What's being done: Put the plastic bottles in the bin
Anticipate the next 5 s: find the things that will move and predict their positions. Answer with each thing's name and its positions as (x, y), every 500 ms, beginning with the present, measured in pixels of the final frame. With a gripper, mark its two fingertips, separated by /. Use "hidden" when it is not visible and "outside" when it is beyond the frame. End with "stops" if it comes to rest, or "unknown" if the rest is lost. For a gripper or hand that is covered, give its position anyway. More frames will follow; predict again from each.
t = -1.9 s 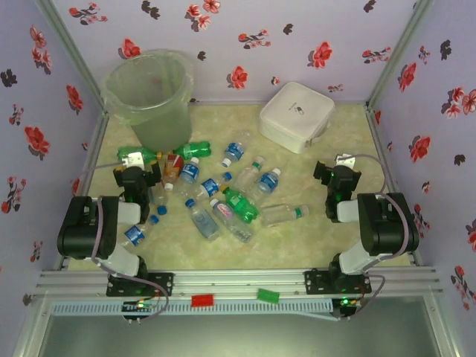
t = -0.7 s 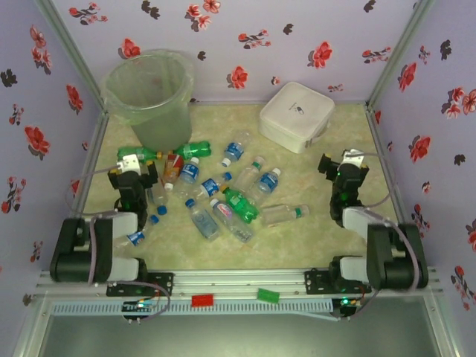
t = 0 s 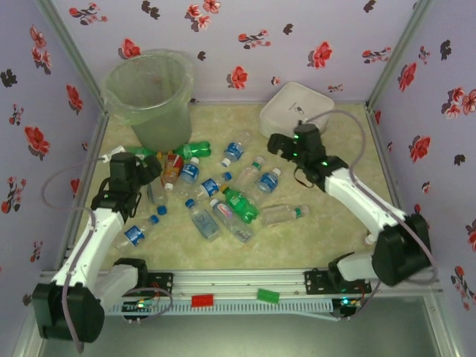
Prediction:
clear bottle with blue label and white cap: (236, 149) (236, 149) (238, 140) (241, 131) (243, 122) (251, 132) (252, 139) (248, 140) (239, 140) (192, 81) (138, 58)
robot's left gripper: (127, 175)/(151, 161) (149, 187)/(171, 173) (154, 187)/(175, 178) (164, 176)/(182, 168) (201, 154)/(213, 152) (234, 160)/(245, 164) (246, 161)/(254, 164) (251, 164)/(254, 164) (240, 163)/(244, 163) (199, 109)/(204, 109) (152, 86)/(157, 84)
robot's right gripper: (275, 140)/(299, 148) (237, 140)/(258, 149) (235, 141)/(251, 149) (234, 134)/(244, 140) (235, 113)/(245, 118) (243, 123)/(253, 128) (243, 130)/(253, 135) (238, 125)/(254, 132) (255, 116)/(276, 126) (268, 142)/(290, 150) (273, 150)/(298, 156)

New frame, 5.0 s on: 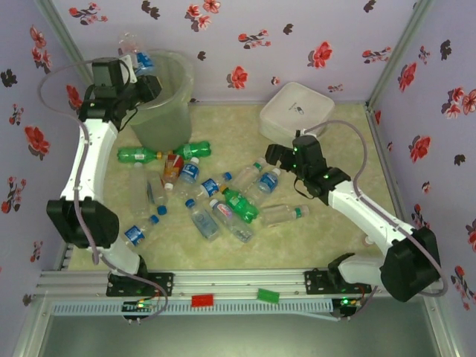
unlabelled clear bottle with white cap: (139, 190) (139, 190) (139, 190) (139, 190) (139, 190) (139, 190) (137, 191) (119, 176) (99, 118) hidden hidden
robot's left gripper: (152, 86)/(157, 84) (149, 98)/(162, 92) (136, 93)/(159, 84) (112, 145)/(140, 134) (125, 209)/(148, 193) (128, 206)/(146, 194) (134, 207)/(147, 197) (127, 198)/(139, 189) (102, 152)/(115, 142) (130, 92)/(145, 86) (150, 86)/(163, 81)
robot's right gripper: (273, 150)/(298, 156) (272, 145)/(298, 152) (271, 143)/(296, 149) (264, 144)/(290, 148) (249, 155)/(273, 158) (247, 159)/(271, 162) (245, 160)/(269, 163) (245, 160)/(269, 162) (244, 162)/(268, 163) (246, 159)/(269, 161) (248, 161)/(272, 163)

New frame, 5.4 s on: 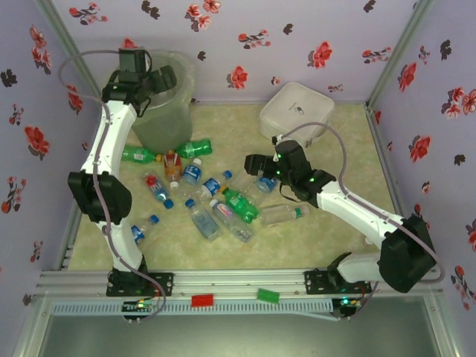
green bottle with yellow cap: (139, 155) (139, 155) (139, 155) (139, 155) (139, 155) (139, 155) (129, 165) (108, 158) (97, 117) (118, 75) (138, 80)
robot's left gripper: (144, 85)/(168, 76) (128, 95)/(156, 84) (112, 159)/(135, 141) (123, 183)/(134, 161) (131, 169)/(136, 148) (131, 164)/(136, 145) (127, 169)/(131, 156) (101, 167)/(105, 154) (74, 119)/(81, 107) (113, 66)/(123, 57) (136, 72)/(147, 65)
robot's right gripper: (249, 160)/(273, 162) (256, 157)/(281, 160) (246, 164)/(270, 165) (234, 165)/(257, 165) (231, 161)/(255, 160) (233, 160)/(258, 159) (237, 162)/(261, 160) (239, 162)/(264, 160) (241, 161)/(266, 158) (245, 161)/(270, 159) (247, 163)/(272, 160)

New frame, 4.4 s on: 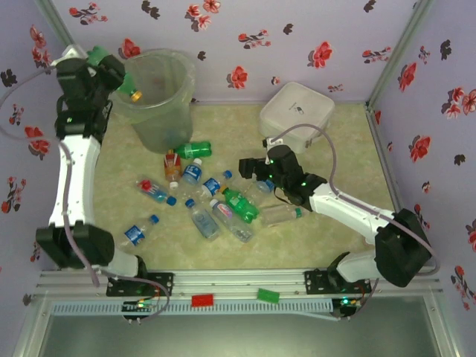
green bottle with yellow cap: (114, 74) (134, 79) (150, 83) hidden hidden hidden hidden hidden hidden hidden hidden
clear bottle with green neck band: (284, 214) (284, 214) (284, 214) (284, 214) (284, 214) (284, 214) (276, 196) (269, 177) (258, 175) (256, 176) (242, 157)
robot's left gripper: (104, 71)/(114, 61) (134, 68)/(145, 60) (131, 78)/(152, 67) (151, 88)/(180, 82) (208, 155)/(233, 157) (217, 175)/(241, 177) (214, 176)/(238, 176) (220, 164)/(239, 163) (246, 183)/(260, 183) (256, 187)/(262, 186) (243, 179)/(250, 178)
robot's right gripper: (244, 161)/(269, 159) (246, 163)/(271, 160) (252, 167)/(278, 164) (270, 172)/(298, 174) (286, 189)/(311, 201) (295, 204)/(306, 219) (297, 208)/(302, 215) (276, 155)/(283, 160) (251, 155)/(259, 159) (251, 154)/(259, 157) (261, 138)/(283, 147)

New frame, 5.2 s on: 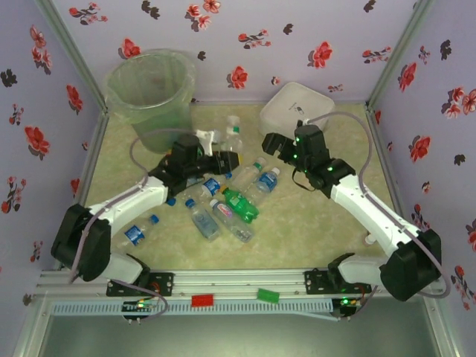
clear bottle with green neck band: (232, 144) (193, 66) (156, 54) hidden hidden hidden hidden hidden hidden hidden hidden
clear bottle with blue label and white cap: (263, 187) (263, 187) (263, 187) (263, 187) (263, 187) (263, 187) (263, 188) (266, 190) (270, 192) (270, 188) (260, 169)
robot's left gripper: (232, 158)/(240, 158) (191, 83)/(202, 83) (152, 72)/(165, 70) (146, 91)/(168, 89) (143, 97)/(173, 94) (187, 170)/(210, 168) (205, 178)/(227, 174) (206, 176)/(228, 173) (206, 177)/(228, 174) (206, 177)/(229, 175) (234, 175)/(252, 179)
robot's right gripper: (269, 140)/(292, 150) (270, 162)/(292, 172) (271, 160)/(294, 169) (272, 163)/(295, 171) (267, 165)/(290, 175) (258, 166)/(279, 177) (257, 171)/(277, 182) (261, 174)/(278, 184) (267, 178)/(283, 188) (269, 179)/(280, 186) (254, 154)/(266, 160)

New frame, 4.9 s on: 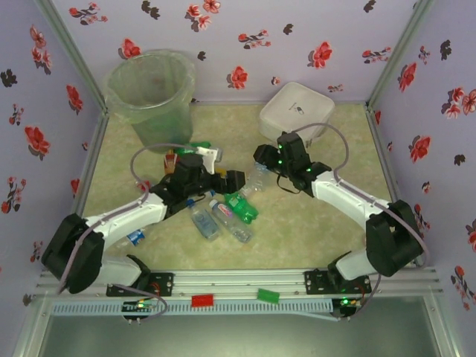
clear bottle with blue label and white cap: (261, 169) (255, 168) (254, 168) (233, 142) (187, 84) (156, 67) hidden hidden hidden hidden hidden
robot's left gripper: (227, 172)/(246, 175) (246, 181)/(262, 187) (253, 184)/(261, 187) (236, 170)/(246, 173) (184, 105)/(198, 106) (150, 78)/(166, 79) (140, 92)/(164, 92) (142, 95)/(171, 94) (172, 149)/(196, 147) (190, 183)/(209, 177) (192, 182)/(211, 176)
robot's right gripper: (258, 153)/(270, 160) (249, 156)/(261, 161) (246, 152)/(261, 158) (267, 139)/(289, 148) (267, 160)/(289, 170) (267, 160)/(288, 170) (268, 162)/(290, 173) (266, 166)/(287, 176) (248, 172)/(267, 185) (243, 172)/(259, 183) (244, 172)/(258, 180)

